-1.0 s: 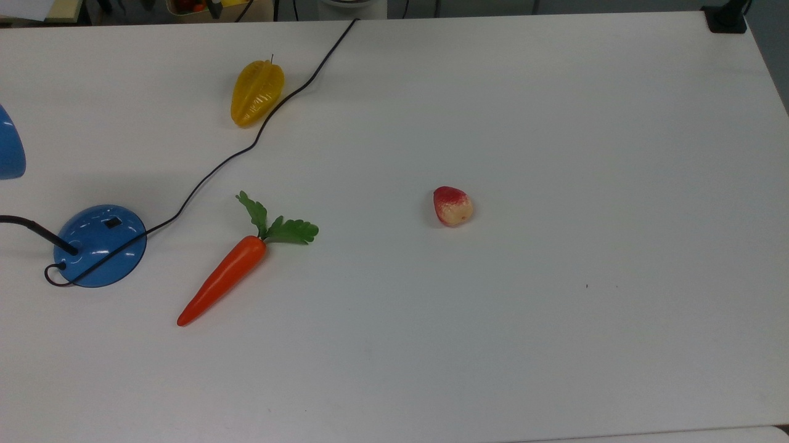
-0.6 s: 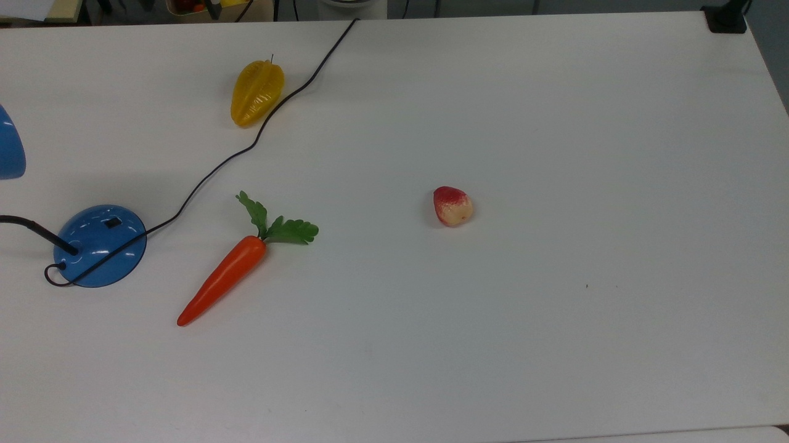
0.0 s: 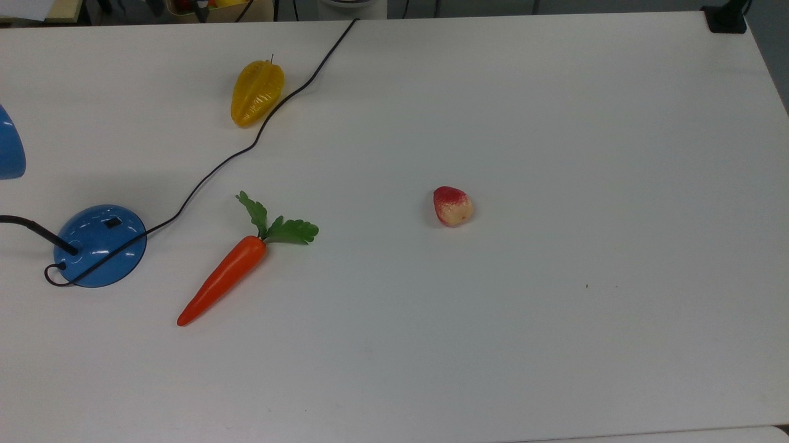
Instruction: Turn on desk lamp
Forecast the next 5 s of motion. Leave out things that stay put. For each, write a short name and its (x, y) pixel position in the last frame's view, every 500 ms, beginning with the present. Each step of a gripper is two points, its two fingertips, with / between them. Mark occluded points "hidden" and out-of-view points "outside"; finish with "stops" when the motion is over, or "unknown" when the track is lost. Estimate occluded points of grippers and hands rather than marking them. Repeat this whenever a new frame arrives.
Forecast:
gripper: (157, 11)/(203, 17) (176, 17)/(177, 17) (145, 41)/(145, 41) (130, 91)/(130, 92) (122, 145)/(122, 145) (117, 180)/(117, 180) (104, 204)/(104, 204) (98, 214)/(99, 214) (99, 214)/(99, 214) (93, 219)/(93, 219) (101, 222)/(101, 222)

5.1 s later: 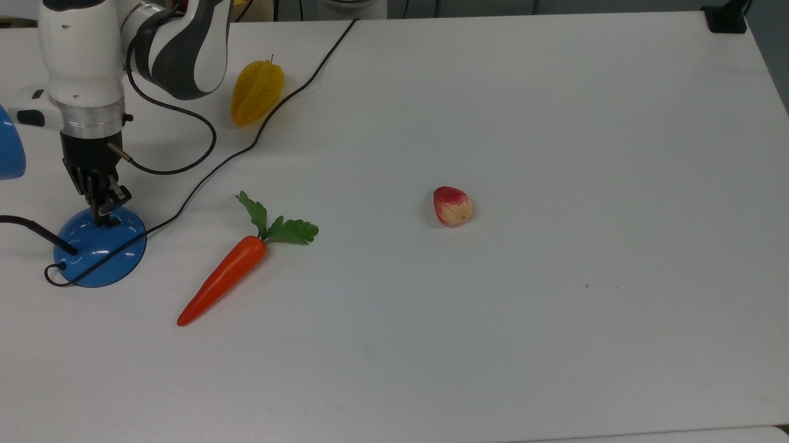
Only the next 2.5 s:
gripper: (102, 222)/(102, 222) (105, 224)/(106, 224) (105, 224)/(105, 224) (104, 227)/(104, 227) (122, 206)/(123, 207) (220, 112)/(221, 113)

